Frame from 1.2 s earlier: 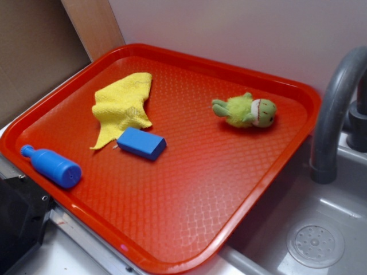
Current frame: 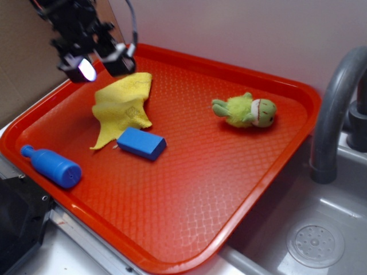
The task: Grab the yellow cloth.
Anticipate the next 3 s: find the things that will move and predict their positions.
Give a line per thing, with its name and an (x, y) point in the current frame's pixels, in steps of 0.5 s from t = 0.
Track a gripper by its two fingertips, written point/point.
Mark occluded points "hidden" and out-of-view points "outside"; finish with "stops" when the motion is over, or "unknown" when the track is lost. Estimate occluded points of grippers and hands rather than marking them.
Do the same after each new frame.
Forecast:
yellow cloth: (122, 107) (122, 107) (122, 107) (122, 107) (121, 108) (115, 105) (102, 98)
robot's right gripper: (89, 77)/(121, 71) (96, 96)/(124, 98) (97, 94)/(124, 96) (103, 99)/(119, 100) (108, 105)/(116, 106) (106, 104)/(113, 105) (77, 31)/(86, 30)

